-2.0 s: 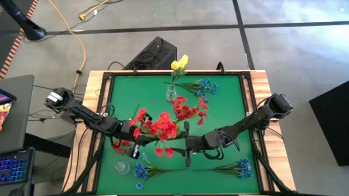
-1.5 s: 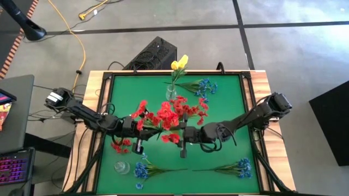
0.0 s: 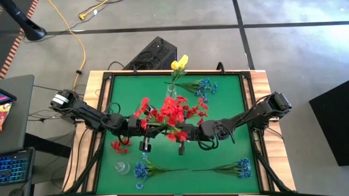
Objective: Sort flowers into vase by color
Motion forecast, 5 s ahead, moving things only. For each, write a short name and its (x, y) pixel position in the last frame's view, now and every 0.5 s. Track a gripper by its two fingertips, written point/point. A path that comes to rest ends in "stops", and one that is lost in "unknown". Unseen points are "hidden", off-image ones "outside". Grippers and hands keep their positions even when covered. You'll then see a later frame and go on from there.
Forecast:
red flower bunch: (163, 120) (162, 124) (161, 121) (159, 119) (158, 117) (149, 114) (140, 100) (145, 91) (152, 93) (155, 96) (158, 97)
robot's left gripper: (166, 127)/(166, 127) (166, 133)/(165, 139) (170, 129)/(169, 139) (171, 127)/(170, 134) (171, 130)/(171, 130) (170, 129)/(170, 129) (157, 115)/(157, 115) (161, 106)/(161, 106) (171, 110)/(171, 110) (172, 114)/(172, 114) (172, 113)/(172, 113)
robot's right gripper: (162, 133)/(162, 130) (165, 136)/(165, 135) (166, 134)/(166, 133) (165, 130)/(166, 129) (165, 132)/(166, 130) (168, 137)/(169, 127) (189, 145)/(189, 134) stops

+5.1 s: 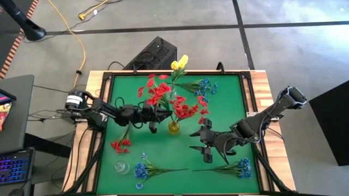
red flower bunch: (158, 96) (160, 96) (164, 103) (166, 106) (167, 110) (165, 114) (162, 114) (159, 115) (158, 117) stops
red flower bunch: (187, 111) (187, 111) (186, 111) (186, 111) (187, 110) (185, 108) (180, 106) (176, 107) (176, 111) stops
yellow glass vase: (173, 127) (173, 127) (173, 128) (173, 129) (173, 129) (172, 128) (168, 128) stops
robot's left gripper: (172, 113)/(172, 113) (173, 113)/(173, 113) (173, 118)/(173, 118) (173, 120)/(173, 120) (175, 123)/(175, 124) (175, 121)/(175, 126) (169, 122)/(169, 129) (166, 119)/(166, 126) (164, 121)/(164, 129) (162, 123)/(161, 130) (154, 117)/(154, 124)

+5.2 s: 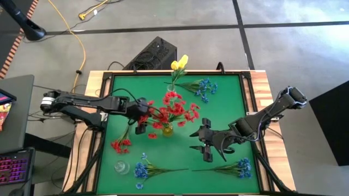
red flower bunch: (157, 118) (157, 118) (158, 119) (158, 119) (158, 119) (158, 119) (157, 118) (156, 118) (159, 119) (165, 121) (170, 120)
red flower bunch: (178, 111) (179, 111) (179, 111) (179, 111) (179, 111) (179, 111) (178, 110) (176, 110) (178, 110) (182, 111) (187, 109)
yellow glass vase: (167, 130) (167, 130) (167, 130) (167, 130) (167, 130) (167, 130) (167, 130) (167, 130) (170, 130) (177, 131) (180, 130)
robot's left gripper: (151, 116)/(151, 123) (149, 106)/(149, 113) (127, 97)/(130, 105) (124, 105)/(126, 112) (129, 105)/(131, 112) stops
robot's right gripper: (190, 147)/(190, 137) (190, 147)/(190, 136) (190, 146)/(191, 136) (192, 145)/(194, 135) (186, 127)/(189, 119) (169, 131)/(171, 122) (165, 128)/(167, 120) (166, 129)/(167, 123) (168, 130)/(169, 125) (176, 131)/(177, 125) (178, 132)/(179, 125)

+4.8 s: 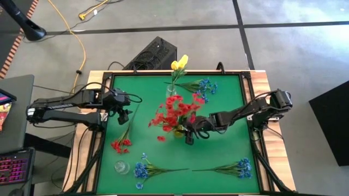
red flower bunch: (167, 121) (174, 118) stops
red flower bunch: (184, 110) (193, 107) stops
red flower bunch: (124, 136) (124, 136) (124, 136) (124, 136) (124, 136) (123, 126) (135, 112) (141, 108) (145, 138) (154, 158) (165, 161)
robot's left gripper: (130, 105)/(132, 112) (130, 106)/(132, 112) (127, 116)/(131, 121) (129, 118)/(133, 123) (129, 121)/(133, 126) (134, 118)/(134, 118) (144, 104)/(144, 104) (139, 96)/(139, 97) (147, 123)/(147, 123) (159, 143)/(159, 143) (170, 145)/(170, 145)
robot's right gripper: (177, 132)/(178, 125) (182, 131)/(183, 124) (192, 132)/(193, 125) (198, 143)/(199, 135) (200, 146)/(200, 138) (200, 146)/(200, 138) (199, 146)/(200, 138) (198, 148)/(199, 140) (198, 170)/(193, 161) (195, 163)/(194, 161) (179, 142)/(178, 142)

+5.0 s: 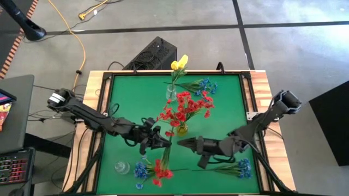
red flower bunch: (165, 161) (165, 160) (165, 159) (166, 162) (172, 179) (217, 173) (208, 147) (198, 138) (191, 131) (183, 129) (177, 126)
robot's left gripper: (170, 145)/(170, 145) (171, 144)/(171, 144) (172, 141)/(172, 141) (172, 141)/(172, 141) (164, 138)/(159, 142) (153, 120)/(151, 128) (152, 111)/(153, 119) stops
robot's right gripper: (179, 142)/(178, 142) (172, 135)/(171, 135) (172, 134)/(171, 134) (172, 135)/(172, 135) (180, 148)/(180, 148) (207, 147)/(207, 147) (197, 136)/(197, 136) (187, 129)/(187, 129) (185, 127)/(185, 127) (183, 125)/(183, 125) (182, 125)/(182, 125)

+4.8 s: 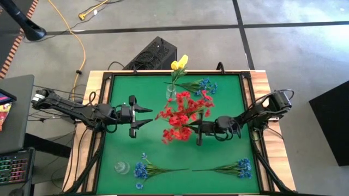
red flower bunch: (174, 116) (177, 110) stops
red flower bunch: (179, 128) (174, 122) (177, 122) (184, 120) stops
robot's left gripper: (152, 111)/(153, 119) (152, 112)/(153, 119) (152, 111)/(153, 119) (152, 111)/(153, 119) (153, 114)/(153, 122) (152, 129)/(149, 136) (159, 148)/(156, 156) (184, 164)/(182, 171) (203, 167)/(202, 175) (203, 169)/(202, 173) (200, 166)/(200, 166)
robot's right gripper: (183, 125)/(183, 125) (182, 123)/(182, 123) (182, 124)/(182, 121) (184, 126)/(185, 120) (194, 131)/(195, 123) (200, 145)/(199, 137) (201, 159)/(200, 151) (214, 173)/(213, 165) (219, 173)/(220, 165) stops

